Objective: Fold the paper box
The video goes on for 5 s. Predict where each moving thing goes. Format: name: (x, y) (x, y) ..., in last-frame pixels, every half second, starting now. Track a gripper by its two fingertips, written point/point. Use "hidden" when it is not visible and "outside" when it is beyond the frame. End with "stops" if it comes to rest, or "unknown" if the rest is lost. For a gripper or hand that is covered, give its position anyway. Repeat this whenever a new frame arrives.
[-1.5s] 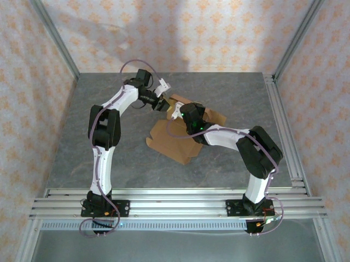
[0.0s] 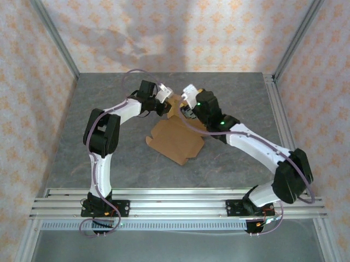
brown cardboard box: (183, 129) (187, 132) (192, 136) (196, 140) (195, 140) (195, 140) (195, 140) (196, 139) (197, 138) (199, 138) (196, 137)
robot's left gripper: (171, 107)/(171, 107) (176, 112)/(176, 112) (182, 116)/(183, 117) (182, 116)/(183, 117) (182, 115)/(186, 119) (183, 116)/(185, 117) (183, 116)/(184, 117) (184, 116)/(184, 117) (184, 116)/(185, 117) (187, 116)/(187, 117) (188, 110)/(188, 110)
robot's right gripper: (183, 104)/(197, 93) (200, 85)/(213, 88) (193, 104)/(203, 107) (193, 108)/(201, 112) (192, 110)/(200, 113) (192, 110)/(200, 113) (192, 110)/(199, 113) (190, 110)/(198, 114) (193, 106)/(201, 110) (201, 106)/(204, 109) (194, 111)/(195, 112)

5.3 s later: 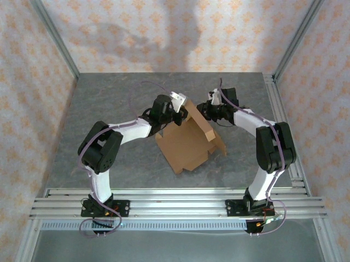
brown cardboard box: (190, 136) (200, 131) (196, 119) (199, 104) (199, 101) (198, 101) (198, 103) (197, 105) (195, 104) (193, 102) (190, 103)
robot's left gripper: (188, 110)/(188, 110) (185, 106)/(186, 107) (176, 101)/(176, 101) (175, 92)/(176, 92) (177, 90)/(177, 90) (177, 90)/(177, 90) (176, 92)/(176, 92) (176, 93)/(176, 93) (175, 93)/(176, 93) (167, 95)/(167, 94) (163, 94)/(163, 93)
robot's right gripper: (193, 112)/(195, 113) (201, 102)/(206, 106) (239, 96)/(244, 105) (241, 98)/(245, 104) (223, 94)/(225, 98) (214, 91)/(215, 92) (216, 94)/(216, 94) (215, 96)/(215, 96) (215, 96)/(216, 98) (223, 89)/(231, 95) (192, 80)/(206, 83)

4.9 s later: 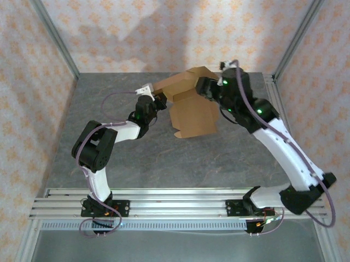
brown cardboard box: (191, 102) (188, 107) (187, 110) (186, 110) (187, 110) (184, 115) (175, 126) (171, 136) (171, 137) (170, 137) (168, 138)
robot's left gripper: (163, 94)/(164, 93) (162, 97)/(162, 97) (161, 99)/(162, 99) (161, 99)/(162, 99) (161, 99)/(162, 99) (159, 101)/(160, 101) (155, 106)/(156, 106) (154, 116)/(155, 116) stops
robot's right gripper: (200, 81)/(213, 85) (182, 83)/(192, 84) (185, 81)/(192, 82) (185, 83)/(185, 83) (179, 84)/(191, 84) (199, 80)/(214, 80) (217, 104)/(229, 107) (217, 105)/(226, 109) (213, 115)/(220, 117) (198, 125)/(204, 126) (194, 127)/(198, 127)

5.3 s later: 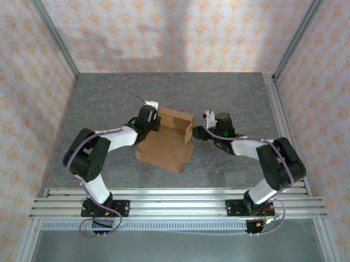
robot's right gripper: (192, 130)/(197, 128) (193, 132)/(199, 130) (191, 129)/(196, 128) (190, 128)/(195, 126) (205, 133)/(212, 132) (193, 125)/(200, 123) (188, 124)/(195, 122) (191, 131)/(199, 128) (198, 128)/(205, 126) (192, 127)/(199, 124) (189, 127)/(194, 124)

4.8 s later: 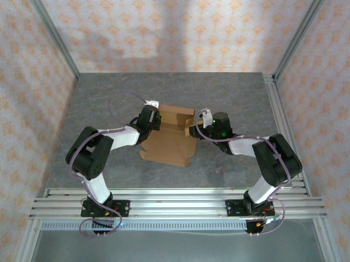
brown cardboard box: (170, 135) (171, 134) (172, 133) (173, 132) stops
robot's right gripper: (189, 127)/(195, 125) (188, 125)/(193, 123) (188, 123)/(193, 121) (192, 120)/(194, 119) (193, 118)/(194, 117) (190, 113)/(194, 113) (194, 112)/(194, 112) (194, 110)/(194, 110) (191, 112)/(196, 111) (194, 113)/(195, 113) (191, 115)/(198, 114)

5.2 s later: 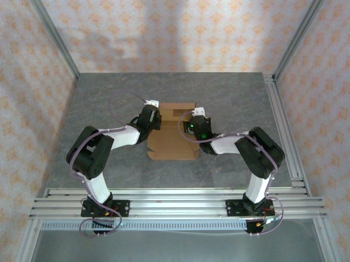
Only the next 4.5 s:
robot's left gripper: (154, 116)/(155, 116) (155, 117)/(156, 117) (156, 117)/(157, 117) (156, 117)/(157, 117) (157, 118)/(157, 118) (156, 118)/(157, 118) (150, 122)/(159, 123) (143, 120)/(159, 122) (121, 126)/(140, 124) (119, 127)/(138, 125)
robot's right gripper: (188, 121)/(202, 119) (195, 121)/(210, 120) (191, 119)/(202, 118) (197, 121)/(199, 121) (197, 121)/(198, 121) (193, 123)/(209, 121) (205, 118)/(221, 118) (203, 121)/(219, 118) (181, 113)/(194, 98) (178, 110)/(181, 102)

